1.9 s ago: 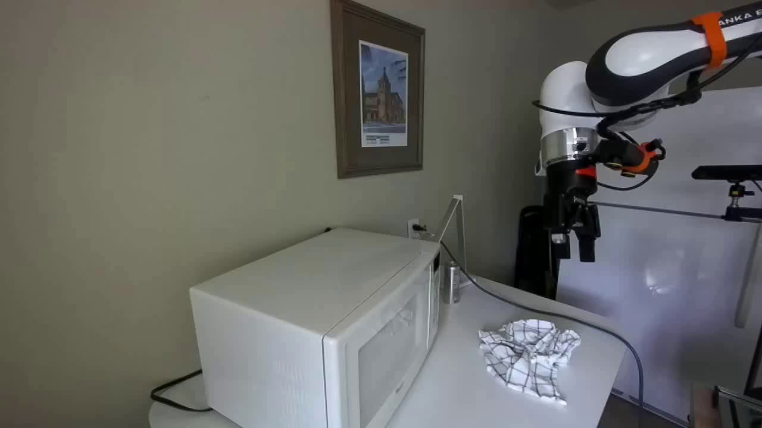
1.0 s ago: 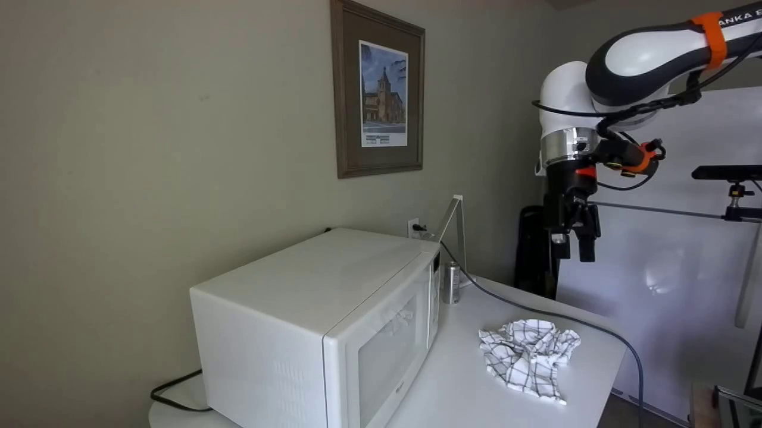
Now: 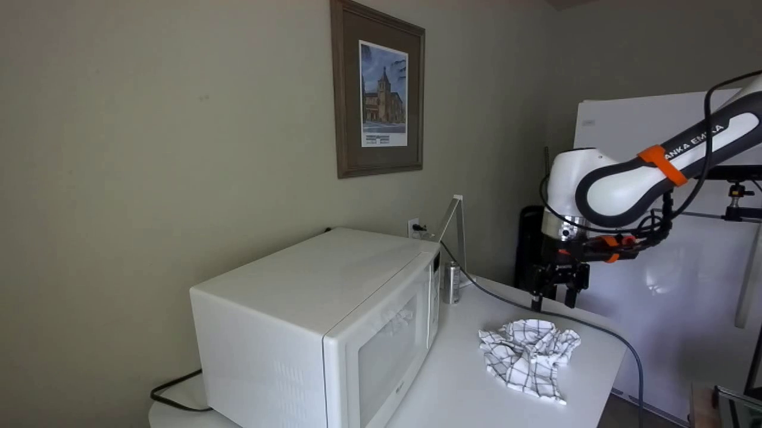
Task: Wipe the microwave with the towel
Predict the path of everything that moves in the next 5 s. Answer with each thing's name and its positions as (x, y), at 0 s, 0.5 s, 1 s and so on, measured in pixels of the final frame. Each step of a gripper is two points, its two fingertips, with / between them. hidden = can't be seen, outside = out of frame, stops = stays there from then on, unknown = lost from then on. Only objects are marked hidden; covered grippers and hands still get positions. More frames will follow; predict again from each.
white checkered towel: (529, 357) (529, 357) (529, 357) (529, 357) (529, 357) (528, 357) (525, 358) (522, 358) (508, 355) (492, 351) (475, 347)
gripper: (568, 306)/(537, 310) (563, 313)/(536, 318) (563, 313)/(536, 318) (564, 330)/(537, 337) (570, 342)/(542, 350) (556, 343)/(528, 351) (540, 352)/(513, 358) (536, 362)/(512, 368) (523, 360)/(515, 363) (511, 348)/(507, 349) (484, 331)/(481, 332)

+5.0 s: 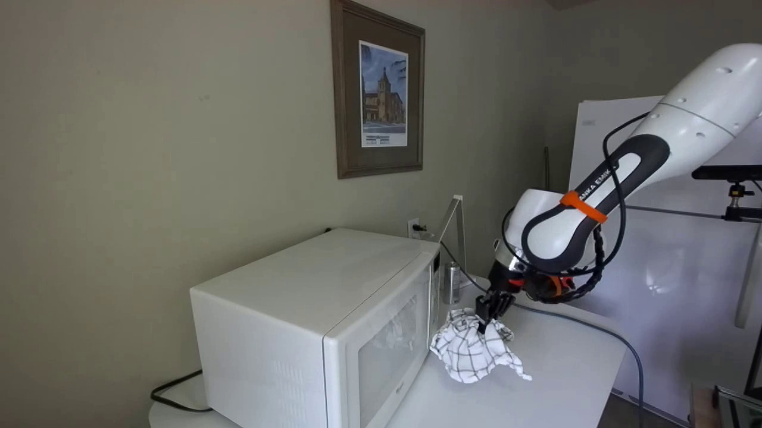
white checkered towel: (475, 347) (463, 333) (451, 319) (443, 319) (436, 329) (430, 338) (427, 354) (426, 371) (424, 388) (422, 368) (421, 341)
gripper: (484, 331)/(481, 332) (470, 305)/(467, 306) (462, 300)/(460, 300) (437, 298)/(435, 298) (424, 301)/(422, 302) (422, 314)/(420, 315) (422, 347)/(420, 348) (420, 367)/(418, 368) (417, 369)/(415, 370) (414, 351)/(412, 352) (415, 314)/(414, 315)

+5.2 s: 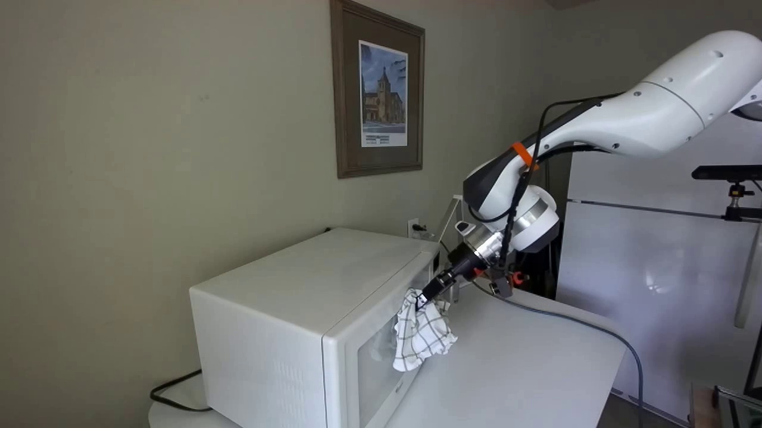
white checkered towel: (421, 331) (417, 334) (413, 357) (408, 380) (410, 395) (412, 409) (407, 411) (401, 397) (402, 359) (420, 327) (438, 295)
gripper: (414, 308)/(413, 309) (410, 309)/(409, 310) (402, 328)/(402, 330) (400, 356)/(399, 357) (402, 380)/(401, 382) (401, 394)/(400, 396) (397, 397)/(395, 400) (392, 377)/(390, 380) (395, 333)/(392, 334) (406, 303)/(404, 304) (430, 278)/(428, 279)

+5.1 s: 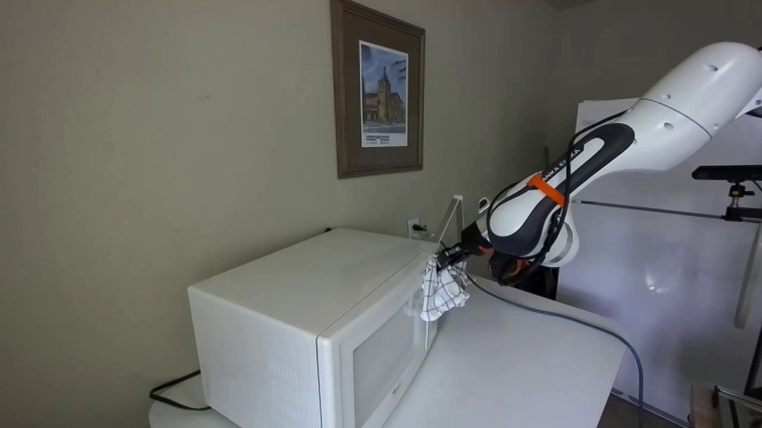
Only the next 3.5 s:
white checkered towel: (443, 287) (440, 298) (434, 321) (433, 358) (436, 372) (462, 388) (507, 387) (532, 377)
gripper: (436, 269)/(433, 270) (434, 269)/(432, 269) (426, 302)/(423, 302) (426, 340)/(423, 340) (429, 351)/(426, 352) (444, 370)/(441, 371) (520, 368)/(518, 370) (539, 338)/(532, 342)

